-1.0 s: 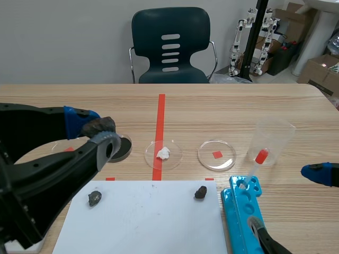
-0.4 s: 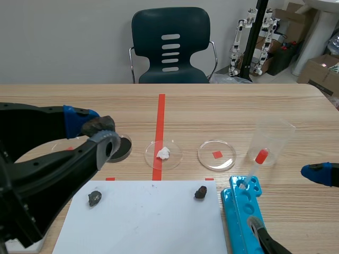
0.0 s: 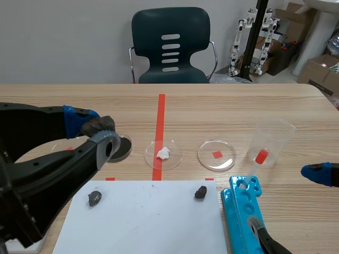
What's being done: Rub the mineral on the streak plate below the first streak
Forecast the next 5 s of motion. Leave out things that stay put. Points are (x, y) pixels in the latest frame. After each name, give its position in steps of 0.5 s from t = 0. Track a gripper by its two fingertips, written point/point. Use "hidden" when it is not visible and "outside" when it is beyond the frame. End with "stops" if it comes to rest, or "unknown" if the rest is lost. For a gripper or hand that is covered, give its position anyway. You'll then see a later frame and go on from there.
dark gray-brown mineral: (99, 126) (92, 148) (70, 235) hidden hidden hidden hidden hidden hidden hidden hidden
robot's left gripper: (96, 122)/(107, 134) (89, 141)/(100, 149) (68, 234)/(77, 239) outside (7, 234)/(19, 235) (18, 230)/(29, 230) (20, 235)/(32, 234) (36, 232)/(46, 231) (21, 233)/(32, 232) (5, 237)/(17, 236) (31, 233)/(42, 232)

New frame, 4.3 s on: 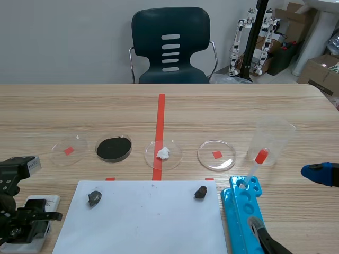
dark gray-brown mineral: hidden hidden hidden hidden hidden hidden hidden (71, 131) (79, 163) (82, 172) (82, 174)
robot's left gripper: (33, 232)/(43, 231) (33, 232)/(44, 231) (3, 237)/(15, 237) (14, 236)/(26, 236) (33, 236)/(44, 235) (0, 241)/(13, 240) (40, 233)/(50, 232) (53, 134)/(63, 136) (77, 169)/(86, 177) (80, 169)/(89, 179) (80, 170)/(89, 180)

